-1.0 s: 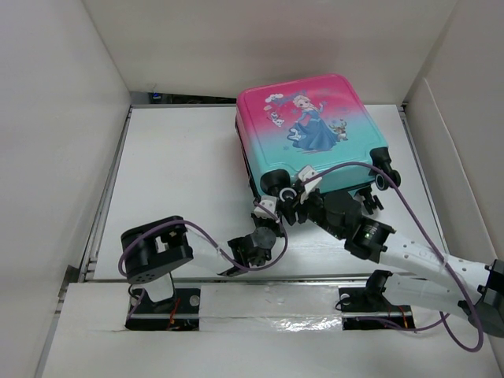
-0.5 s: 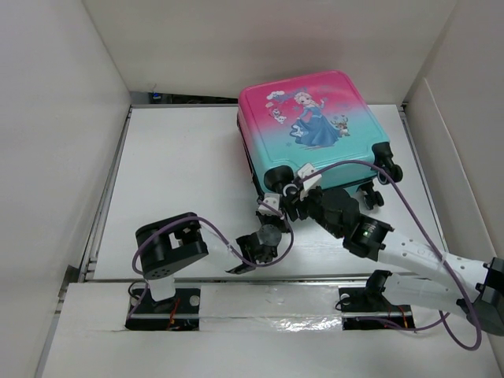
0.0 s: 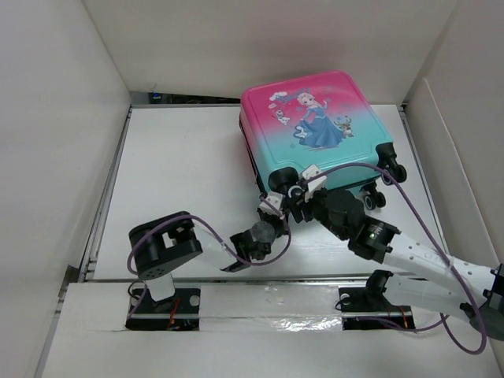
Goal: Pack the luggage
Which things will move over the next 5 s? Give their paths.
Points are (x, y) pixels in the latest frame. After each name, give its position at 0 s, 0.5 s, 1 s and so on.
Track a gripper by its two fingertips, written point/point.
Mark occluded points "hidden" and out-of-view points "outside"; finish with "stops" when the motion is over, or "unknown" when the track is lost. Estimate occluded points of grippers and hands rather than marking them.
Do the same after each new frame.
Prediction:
pink and teal suitcase: (317, 139) (319, 143) (319, 144) (323, 146) (327, 145) (327, 145) (326, 146) (337, 148) (339, 149) stops
robot's left gripper: (287, 204)/(289, 205) (238, 187)/(240, 187) (263, 199)/(271, 203) (261, 201)/(270, 207) (272, 202)/(278, 207) (266, 190)/(268, 191) (264, 200)/(267, 202) (267, 207)/(275, 214) (282, 202)/(290, 210) (287, 201)/(290, 204) (285, 198)/(288, 200)
robot's right gripper: (284, 199)/(298, 187) (293, 204)/(305, 192) (293, 207)/(304, 195) (303, 210)/(316, 198) (304, 209)/(317, 197) (302, 210)/(314, 197) (294, 209)/(305, 196) (322, 212)/(337, 203) (321, 211)/(336, 203) stops

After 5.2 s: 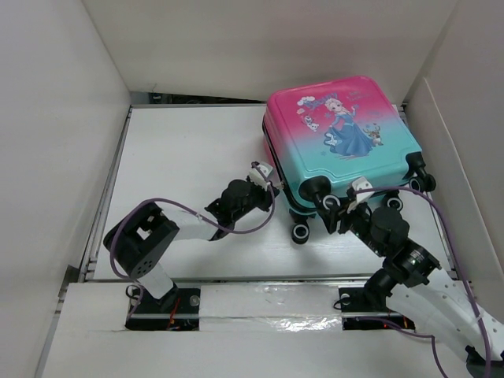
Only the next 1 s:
pink and teal suitcase: (342, 146) (319, 152) (301, 158)
robot's left gripper: (275, 187)/(278, 189) (219, 176)/(235, 175) (167, 175)/(184, 166)
robot's right gripper: (318, 209)/(332, 200) (278, 211)/(289, 198) (240, 213)/(257, 185)

